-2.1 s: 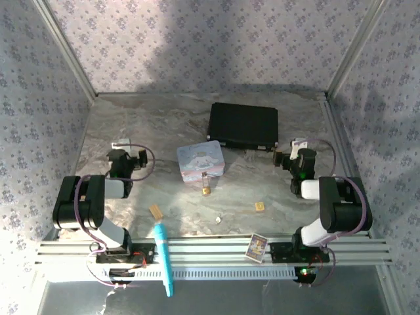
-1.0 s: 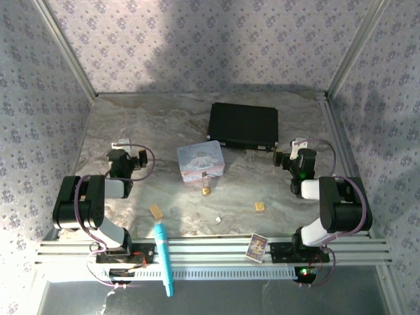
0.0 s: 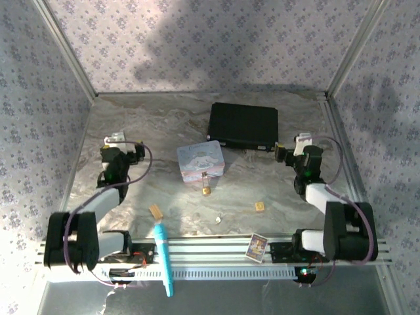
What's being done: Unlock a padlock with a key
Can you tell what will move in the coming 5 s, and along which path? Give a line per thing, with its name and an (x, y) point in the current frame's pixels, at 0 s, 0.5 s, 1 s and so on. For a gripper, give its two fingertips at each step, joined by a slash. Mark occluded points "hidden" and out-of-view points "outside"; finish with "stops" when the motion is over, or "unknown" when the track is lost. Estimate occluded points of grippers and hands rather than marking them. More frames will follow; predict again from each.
robot's left gripper: (109, 145)/(133, 140) (124, 156)/(141, 143) (170, 186)/(190, 179) (177, 191)/(194, 184) (174, 194)/(191, 186) (172, 195)/(189, 188) (172, 196)/(188, 188) (188, 191)/(198, 187) (205, 189)/(210, 188) (206, 190)/(212, 188) (211, 188)/(212, 188)
robot's right gripper: (281, 146)/(304, 146) (282, 143)/(302, 150) (231, 191)/(251, 188) (218, 218)/(230, 215) (213, 220)/(223, 218) (218, 222)/(224, 221) (223, 220)/(223, 220) (220, 216)/(220, 216) (214, 206)/(214, 206) (217, 202)/(217, 202) (215, 202)/(215, 202)

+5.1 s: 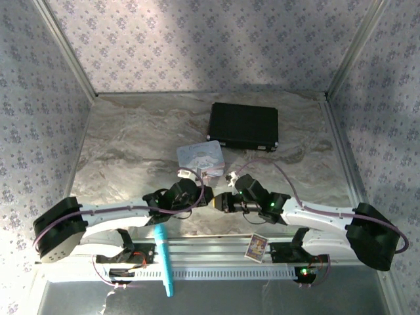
small silver key: hidden (215, 185) hidden hidden (217, 185) (227, 190) (227, 192) (228, 195) (227, 196) (226, 197) (221, 195)
robot's left gripper: (211, 188)/(212, 188) (209, 176)/(209, 176) (213, 172)/(213, 172) (213, 173)/(213, 173) (200, 178)/(210, 172) (189, 184)/(205, 179) (201, 185)/(211, 182) (202, 186)/(211, 183) (204, 185)/(213, 182) stops
robot's right gripper: (214, 202)/(217, 201) (217, 184)/(224, 184) (215, 183)/(217, 183) (216, 184)/(217, 184) (219, 186)/(219, 186) (231, 193)/(231, 193) (233, 196)/(233, 196) (231, 198)/(231, 198) (229, 197)/(230, 197) (229, 200)/(229, 200) (222, 196)/(222, 196)

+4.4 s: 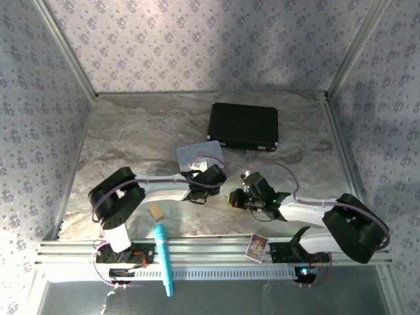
small silver key: (227, 197) (222, 195) (217, 194) (216, 193) (220, 193) (221, 192) stops
robot's left gripper: (204, 185)/(213, 183) (205, 185)/(211, 183) (205, 184)/(210, 182) (211, 182)/(215, 179) stops
robot's right gripper: (230, 199)/(230, 199) (223, 197)/(223, 197) (219, 196)/(219, 196) (219, 196)/(219, 196) (223, 195)/(224, 195) (224, 194)/(224, 194) (223, 193)/(223, 193) stops

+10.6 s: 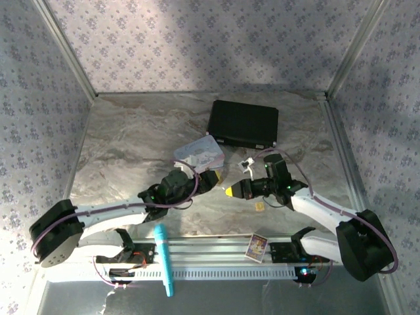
small silver key: (225, 190) hidden hidden hidden hidden (215, 164) (214, 166) (211, 168) (214, 170) (227, 175) (240, 179)
robot's left gripper: (210, 173)/(216, 170) (220, 177)/(222, 176) (216, 172)/(216, 172) (205, 162)/(205, 162) (210, 156)/(210, 156) (210, 153)/(210, 153) (208, 153)/(208, 153) (207, 153)/(207, 153) (199, 162)/(206, 152) (197, 178)/(212, 169) (210, 180)/(225, 171)
robot's right gripper: (227, 192)/(227, 192) (221, 190)/(221, 190) (219, 182)/(227, 184) (234, 159)/(254, 162) (218, 160)/(225, 165) (216, 162)/(217, 163) (215, 164)/(216, 165) (212, 166)/(212, 166) (218, 166)/(218, 166) (239, 175)/(239, 175) (245, 182)/(245, 182)

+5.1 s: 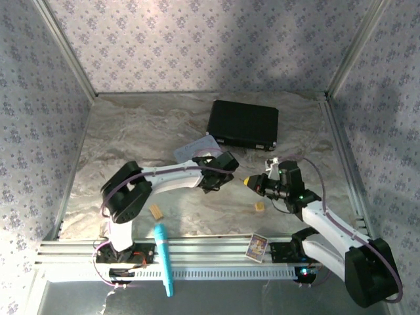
small silver key: (242, 180) (243, 181) (245, 182) (240, 184) (232, 189) (224, 188) (221, 187) stops
robot's left gripper: (210, 181)/(225, 172) (213, 179)/(223, 172) (210, 181)/(219, 176) (204, 181)/(214, 175) (205, 180)/(212, 176) (207, 181)/(211, 176) (208, 180)/(212, 175) stops
robot's right gripper: (246, 182)/(246, 182) (249, 183)/(249, 183) (248, 184)/(248, 184) (243, 187)/(243, 187) (238, 190)/(238, 190) (227, 189)/(227, 189) (224, 188)/(225, 188) (222, 188)/(222, 188) (222, 186)/(222, 186) stops

